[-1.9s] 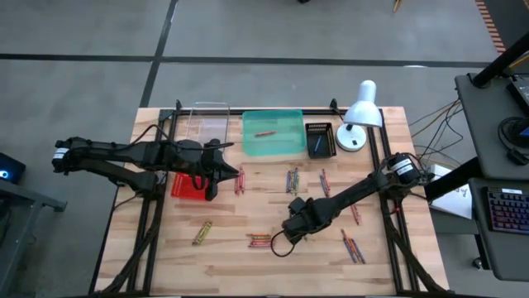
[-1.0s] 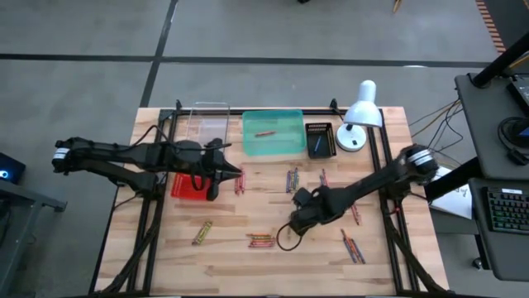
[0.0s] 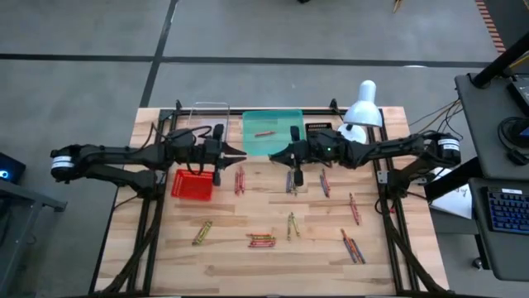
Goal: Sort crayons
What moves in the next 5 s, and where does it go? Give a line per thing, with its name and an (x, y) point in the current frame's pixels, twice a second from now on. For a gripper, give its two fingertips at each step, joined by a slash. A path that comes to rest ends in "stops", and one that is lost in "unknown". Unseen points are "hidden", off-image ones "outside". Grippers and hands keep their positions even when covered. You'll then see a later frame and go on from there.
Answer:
yellow crayon: (271, 158) (268, 161) (262, 162) (262, 162) (263, 162) (248, 143) (229, 116) hidden hidden hidden hidden
robot's left gripper: (247, 155)/(246, 158) (249, 151)/(249, 161) (262, 151)/(261, 163) (266, 155)/(265, 163) (266, 159)/(266, 159) (255, 147)/(255, 147) (219, 111)/(219, 111) (214, 116)/(215, 116) (215, 114)/(215, 115) (211, 111)/(213, 114) (223, 115)/(224, 117)

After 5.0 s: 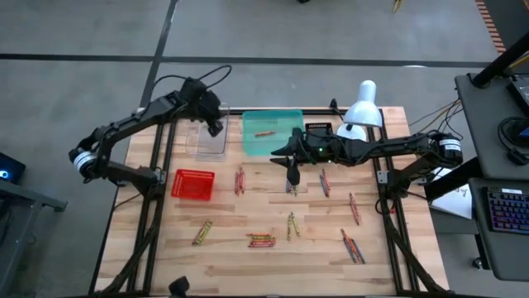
yellow crayon: (289, 228) (289, 228) (289, 228) (289, 228) (289, 228) (289, 228) hidden hidden hidden hidden (270, 182)
robot's left gripper: (223, 115)/(224, 117) (233, 125)/(233, 126) (237, 136)/(237, 138) (237, 137)/(237, 139) (237, 137)/(237, 139) (237, 137)/(238, 139) (237, 137)/(238, 139) (237, 136)/(238, 138) (237, 136)/(238, 138) (237, 136)/(238, 138) (238, 145)/(238, 148)
robot's right gripper: (270, 159)/(271, 155) (275, 168)/(276, 165) (293, 183)/(295, 180) (319, 192)/(321, 190) (321, 209)/(324, 207) (305, 219)/(308, 217) (295, 229)/(299, 226) (294, 227)/(299, 223) (297, 228)/(300, 224) (299, 223)/(299, 223) (282, 191)/(282, 191)

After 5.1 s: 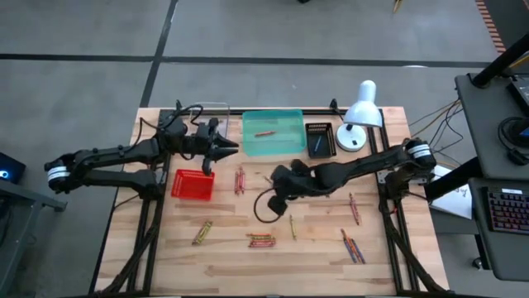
yellow crayon: (270, 182) (242, 185) (241, 173) (242, 169) (243, 164) (244, 161) hidden hidden hidden hidden hidden
robot's left gripper: (239, 147)/(238, 151) (241, 165)/(236, 175) (242, 171)/(236, 181) (246, 168)/(242, 174) (244, 170)/(243, 170) (244, 153)/(244, 153) (221, 114)/(221, 115) (214, 121)/(214, 121) stops
robot's right gripper: (272, 186)/(272, 186) (242, 185)/(242, 185) (242, 175)/(242, 175) (242, 175)/(242, 174) (242, 175)/(242, 173) (252, 168)/(253, 163) (255, 169)/(257, 164) stops

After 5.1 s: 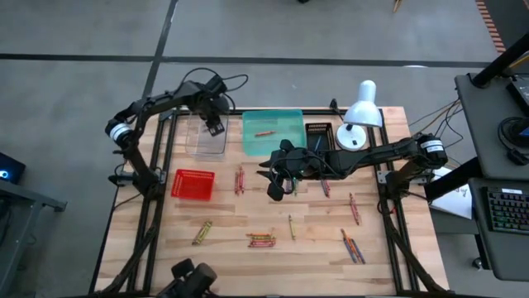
robot's left gripper: (213, 120)/(215, 123) (225, 113)/(227, 116) (235, 134)/(235, 138) (241, 155)/(240, 160) (249, 185)/(249, 189) (253, 205)/(252, 209) (255, 219)/(255, 222) (256, 226)/(255, 234) (251, 227)/(249, 237) stops
robot's right gripper: (258, 171)/(259, 166) (261, 172)/(263, 168) (274, 182)/(276, 179) (283, 199)/(284, 196) (303, 219)/(304, 216) (311, 235)/(311, 232) (300, 242)/(300, 238) (297, 241)/(297, 238) stops

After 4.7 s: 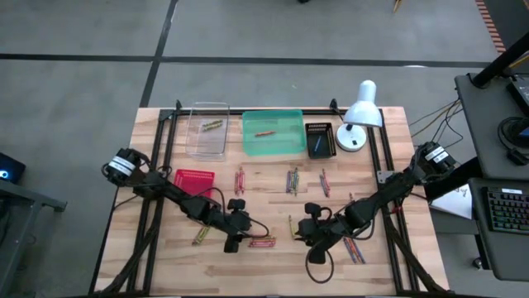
orange crayon: (259, 235) (259, 235) (257, 231) (259, 224) (260, 223) (259, 222) (262, 223) (263, 214) hidden (268, 118) hidden
robot's left gripper: (251, 228)/(250, 237) (251, 229)/(250, 235) (251, 228)/(251, 229) (253, 221)/(253, 221) (254, 220)/(254, 220) (249, 210)/(249, 210) (238, 195)/(238, 195) (227, 181)/(227, 181) (222, 156)/(222, 156) (220, 134)/(220, 134) (221, 125)/(221, 125)
robot's right gripper: (296, 239)/(295, 236) (295, 239)/(295, 235) (294, 234)/(294, 231) (279, 222)/(279, 219) (271, 219)/(271, 214) (259, 225)/(260, 217) (259, 222)/(259, 218) (258, 213)/(258, 213) (255, 169)/(255, 169) (267, 119)/(267, 118) (265, 117)/(265, 117)

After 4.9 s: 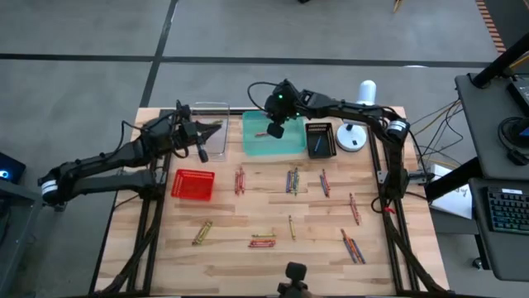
robot's right gripper: (268, 115)/(268, 115) (260, 121)/(260, 121) (262, 125)/(262, 124) (262, 124)/(262, 124) (262, 124)/(263, 123) (261, 123)/(263, 117) (268, 128)/(270, 123) (287, 164)/(289, 162) (309, 193)/(310, 190) (343, 196)/(345, 194) (353, 197)/(358, 195)

